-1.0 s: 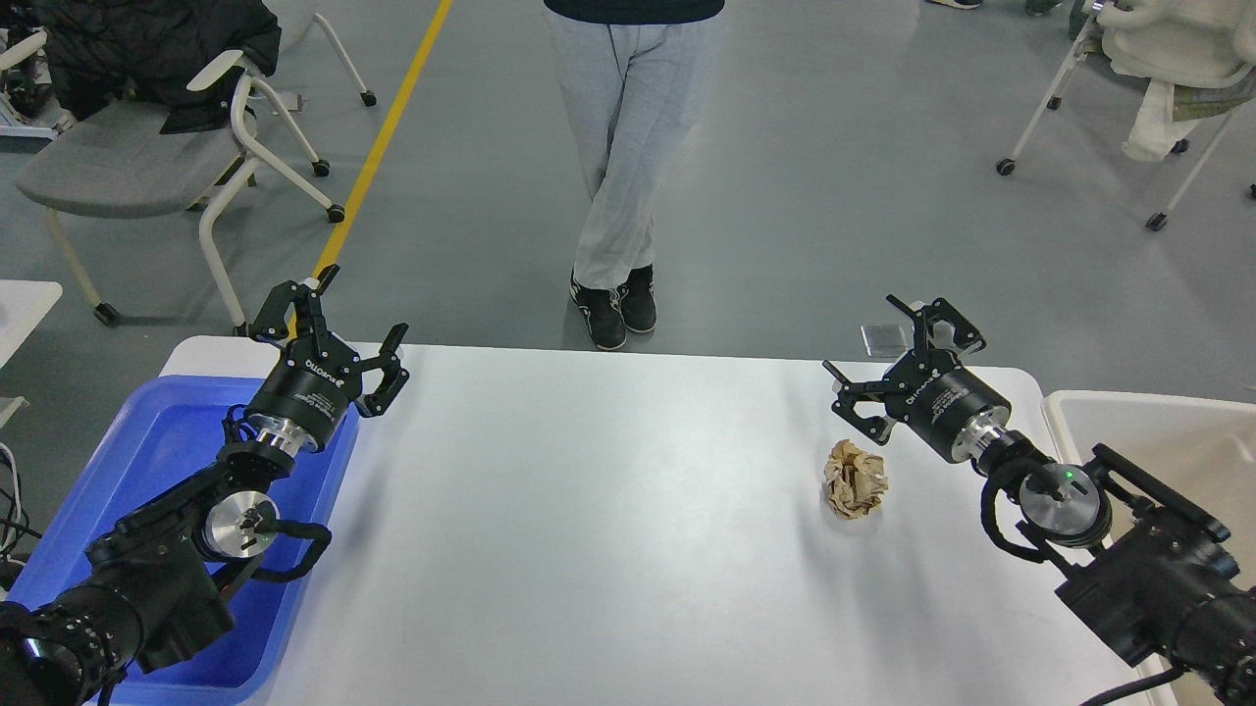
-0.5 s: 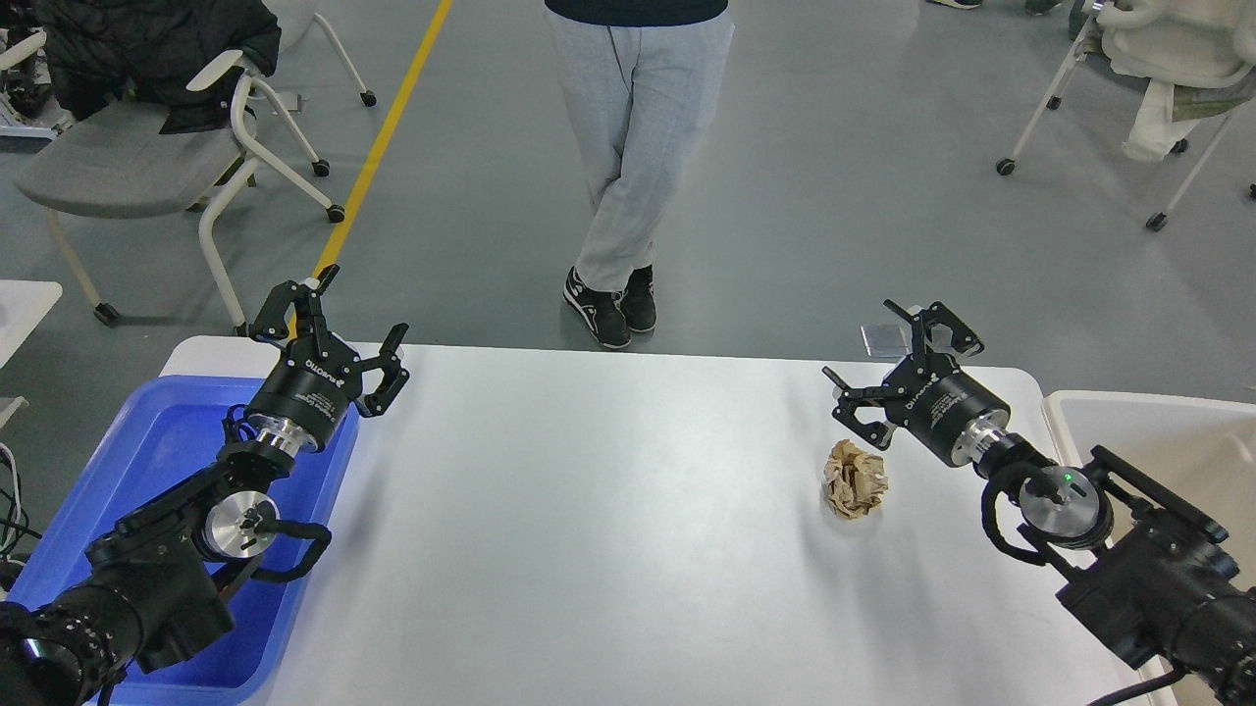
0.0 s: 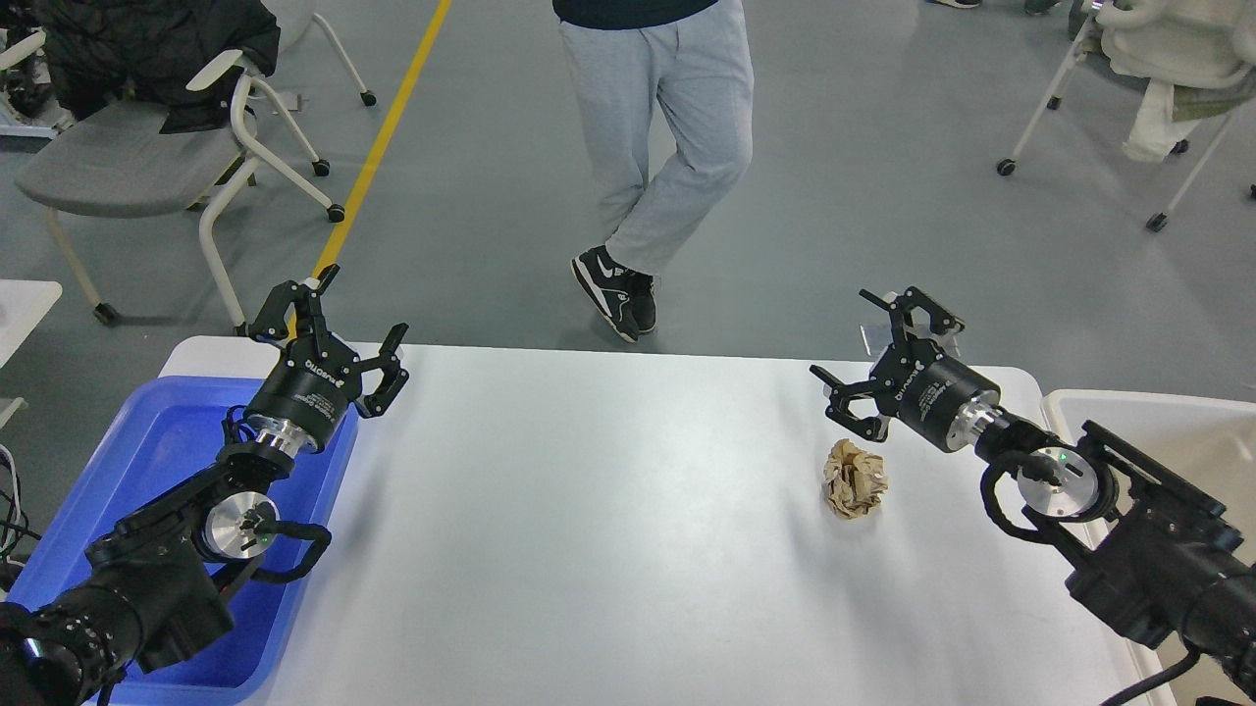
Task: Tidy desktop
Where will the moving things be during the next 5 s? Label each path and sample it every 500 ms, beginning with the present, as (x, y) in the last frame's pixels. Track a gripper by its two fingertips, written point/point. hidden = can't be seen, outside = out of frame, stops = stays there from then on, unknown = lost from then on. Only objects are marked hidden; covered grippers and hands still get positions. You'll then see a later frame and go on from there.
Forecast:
crumpled brown paper ball: (854, 481) (854, 481) (854, 481) (854, 481) (854, 481) (854, 481) (854, 481) (854, 481) (852, 479) (855, 468) (895, 403)
robot's right gripper: (873, 295)/(824, 360) (829, 229)/(808, 309) (788, 231)/(818, 297) (812, 326)/(874, 351) (812, 400)/(878, 408) (813, 437)/(878, 438) (816, 450)/(882, 451) (810, 462)/(875, 463) (819, 469)/(855, 470) (836, 468)/(836, 468) (878, 399)/(878, 399)

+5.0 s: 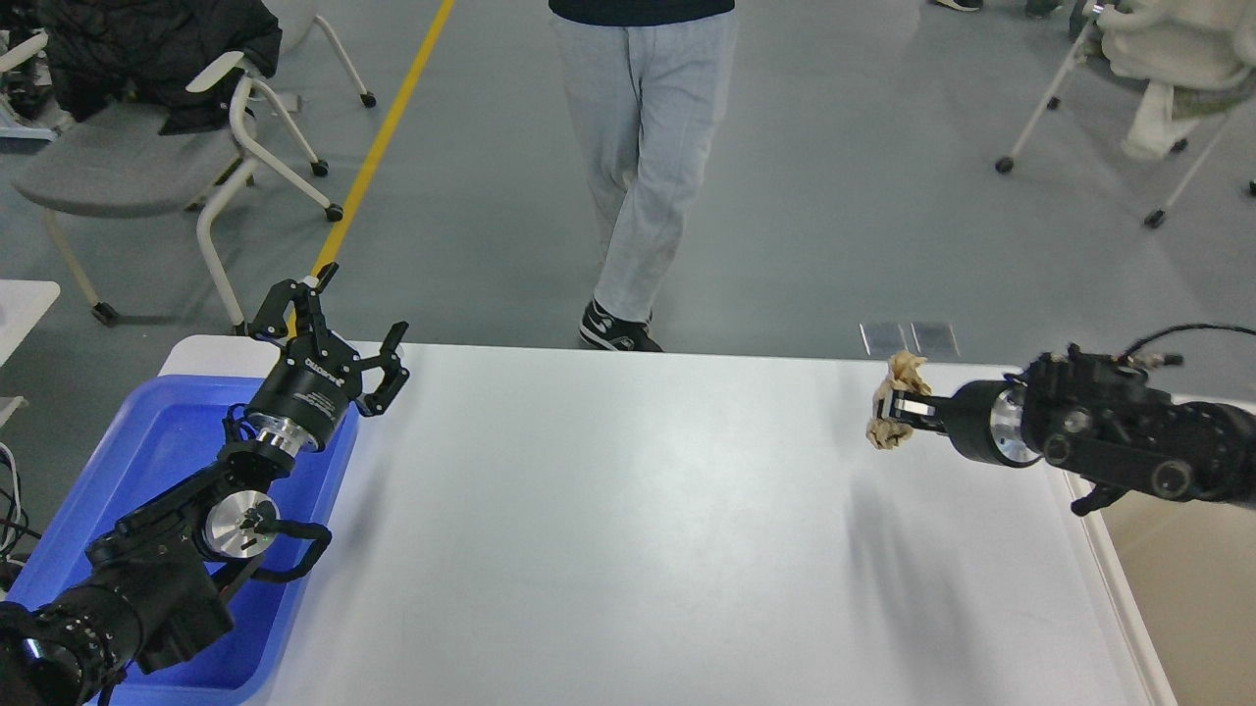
crumpled brown paper ball: (897, 400) (1017, 290) (1212, 291) (1234, 408) (1227, 509) (1216, 547) hidden hidden hidden hidden hidden
robot's right gripper: (882, 393)/(882, 393) (978, 291)/(978, 291) (1226, 280)/(1226, 280) outside outside (1246, 551)/(1240, 566) outside/(1241, 602) outside/(1244, 528) (1198, 291)/(1126, 351) (934, 203)/(868, 263) unknown

